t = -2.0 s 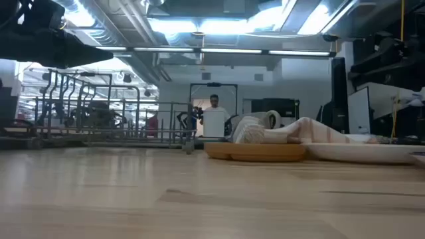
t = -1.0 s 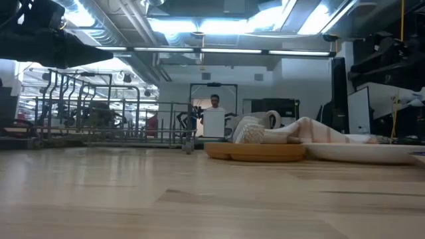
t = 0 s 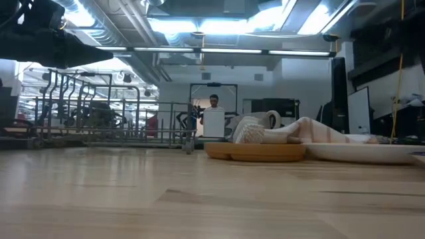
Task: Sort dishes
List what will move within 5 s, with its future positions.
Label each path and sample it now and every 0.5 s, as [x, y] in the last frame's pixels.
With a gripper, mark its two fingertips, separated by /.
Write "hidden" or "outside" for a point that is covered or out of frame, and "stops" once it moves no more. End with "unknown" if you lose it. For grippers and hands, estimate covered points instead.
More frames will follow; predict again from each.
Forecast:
robot's right gripper: [361, 30]/[349, 34] [364, 36]/[349, 43] [365, 16]/[348, 23] outside outside outside outside outside outside outside outside

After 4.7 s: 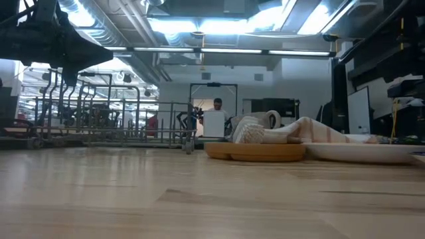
blue patterned plate: [420, 159] [420, 158] [420, 157] [416, 159] [412, 162] [412, 162] [412, 162] [413, 162] hidden hidden hidden
robot's left gripper: [112, 58]/[112, 56] [112, 58]/[112, 56] [112, 58]/[112, 56] [112, 58]/[112, 56] [112, 47]/[111, 44] [146, 21]/[145, 18] [252, 7]/[251, 3] [360, 49]/[360, 48] outside outside outside

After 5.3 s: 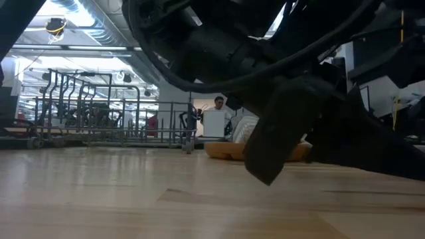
blue patterned plate: hidden hidden hidden hidden hidden hidden hidden hidden hidden [406, 169] [393, 171]
robot's left gripper: outside outside outside outside outside outside outside outside outside [377, 144]/[377, 144] [292, 191]/[291, 192]

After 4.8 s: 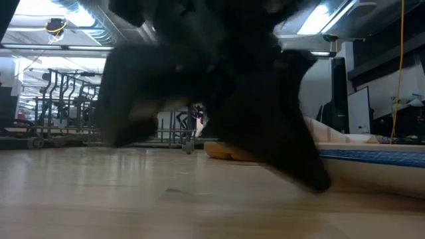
blue patterned plate: [395, 171] [389, 171] [385, 171] [383, 171] [381, 171] [380, 171] [381, 171] [379, 154] [377, 142] [375, 131] [372, 120]
robot's left gripper: [320, 183]/[320, 184] [282, 192]/[282, 193] [281, 194]/[280, 195] [262, 189]/[261, 190] [263, 188]/[262, 188] [263, 187]/[263, 188] [274, 182]/[273, 183] [278, 181]/[277, 182] [282, 179]/[281, 179] stops

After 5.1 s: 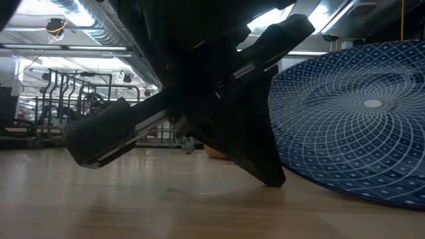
blue patterned plate: [372, 118] [343, 97] [314, 75] [282, 51] [246, 51] [210, 51] [196, 57] [196, 66] [196, 70] [195, 70] [191, 71]
robot's left gripper: [280, 179]/[280, 179] [274, 156]/[274, 156] [212, 117]/[211, 117] [128, 30]/[128, 30] outside [99, 24]/[99, 24] [95, 33]/[95, 33] [91, 56]/[91, 56] [98, 90]/[98, 90] [107, 83]/[106, 83] [111, 79]/[110, 84]
robot's right gripper: outside [388, 101]/[389, 109] [357, 81]/[358, 87] [300, 51]/[302, 56] [226, 6]/[229, 9] [217, 37]/[220, 38] [203, 67]/[206, 68] [205, 71]/[208, 72] [207, 71]/[209, 72] [205, 71]/[208, 72] [202, 71]/[205, 72]

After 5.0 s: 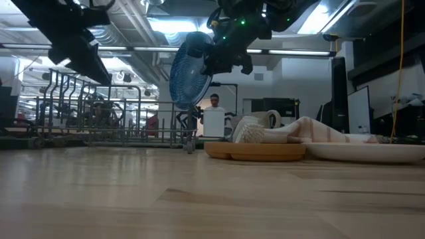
blue patterned plate: [191, 71] [190, 72] [190, 72] [192, 72] [195, 71] [195, 71] [190, 79] [184, 92] [185, 82] [182, 88] [181, 92]
robot's left gripper: [111, 79]/[110, 84] [111, 92]/[112, 95] [110, 99]/[111, 99] [127, 93]/[128, 92] [135, 99]/[137, 97] [141, 94]/[142, 93] stops
robot's right gripper: [202, 71]/[205, 72] [201, 72]/[204, 72] [201, 72]/[204, 73] [203, 70]/[206, 71] [205, 71]/[208, 72] [204, 71]/[208, 71] [199, 83]/[202, 83] [197, 96]/[200, 96] [196, 80]/[199, 80] [194, 84]/[197, 84] [192, 93]/[195, 93]

